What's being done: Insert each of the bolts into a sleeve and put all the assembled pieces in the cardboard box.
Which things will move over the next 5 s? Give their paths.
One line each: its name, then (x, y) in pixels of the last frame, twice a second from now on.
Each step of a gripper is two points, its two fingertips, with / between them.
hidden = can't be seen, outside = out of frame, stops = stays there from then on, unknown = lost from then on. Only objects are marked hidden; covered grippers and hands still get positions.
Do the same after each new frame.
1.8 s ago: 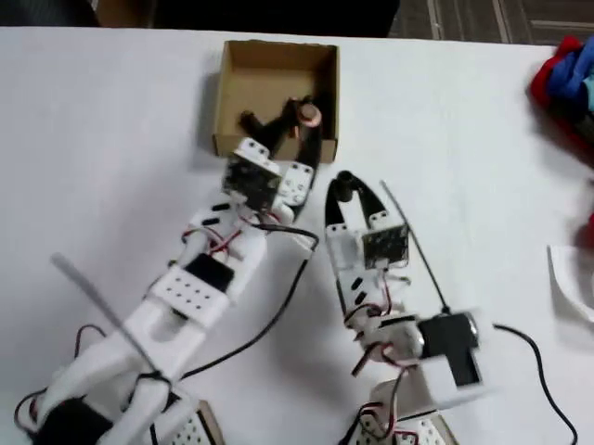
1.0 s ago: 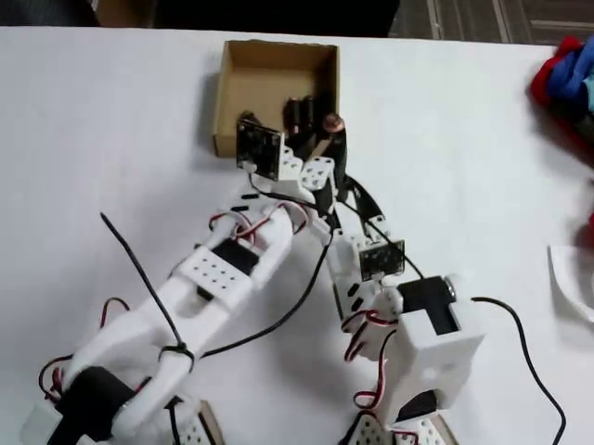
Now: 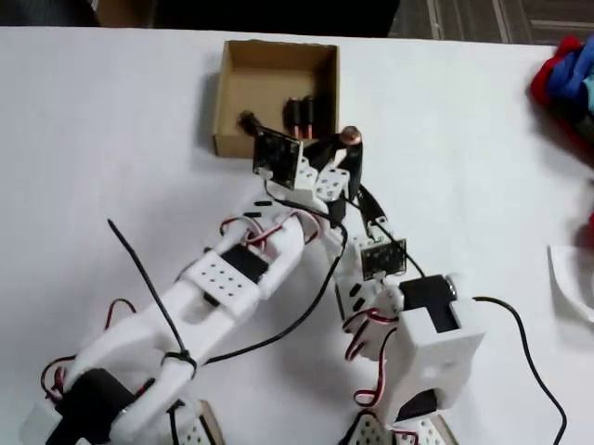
copper bolt: (349, 138) (347, 138) (345, 138) (343, 152) (341, 167) (342, 177) (344, 180) (328, 157) (298, 93) (303, 85) (300, 88)
black sleeve: (343, 188) (343, 188) (343, 188) (342, 188) (341, 188) (342, 188) (343, 188) (327, 163) (299, 100) (307, 92) (305, 94)
left gripper: (340, 138)/(358, 142) (338, 138)/(357, 142) (336, 138)/(355, 142) (334, 153)/(353, 157) (331, 167)/(351, 173) (320, 172)/(364, 175) (226, 159)/(287, 159) (153, 168)/(212, 163) (149, 182)/(202, 175) stops
right gripper: (332, 182)/(353, 179) (332, 182)/(353, 179) (332, 182)/(353, 179) (332, 182)/(352, 179) (331, 182)/(352, 179) (332, 182)/(354, 179) (333, 181)/(355, 178) (317, 156)/(339, 153) (289, 98)/(310, 92) (297, 94)/(318, 89) (296, 98)/(316, 92)

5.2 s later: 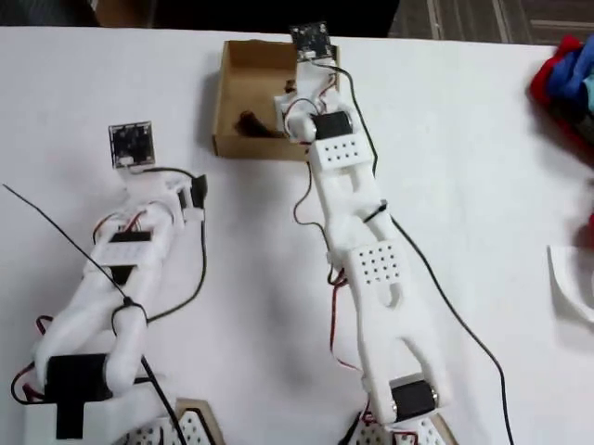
copper bolt: (296, 92) (291, 96) (283, 100) (278, 106) (275, 112) (271, 118) (268, 123) stops
black sleeve: (302, 97) (297, 101) (288, 104) (282, 109) (277, 114) (272, 119) (268, 123) stops
left gripper: (150, 182)/(204, 175) (149, 182)/(203, 175) (149, 182)/(203, 175) (149, 182)/(203, 175) (149, 182)/(203, 175) (149, 182)/(203, 175) (149, 182)/(203, 175) (136, 180)/(196, 179) (120, 198)/(185, 207) (127, 246)/(186, 261) (146, 290)/(200, 292)
right gripper: (293, 102)/(313, 95) (289, 106)/(308, 97) (280, 110)/(299, 100) (277, 111)/(300, 101) (276, 112)/(304, 102) (275, 113)/(308, 104) (328, 105)/(362, 100) (381, 88)/(417, 89) (404, 113)/(443, 117) (404, 207)/(444, 210) (386, 279)/(422, 280)

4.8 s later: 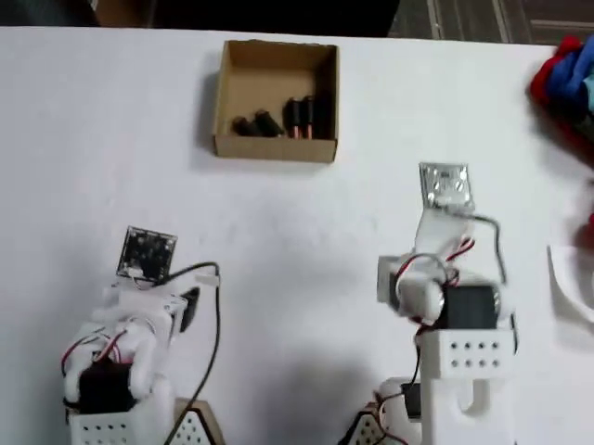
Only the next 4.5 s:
left gripper: (142, 275)/(198, 288) (150, 305)/(202, 296) stops
right gripper: (395, 264)/(433, 267) (377, 296)/(409, 296) (376, 307)/(402, 306) stops

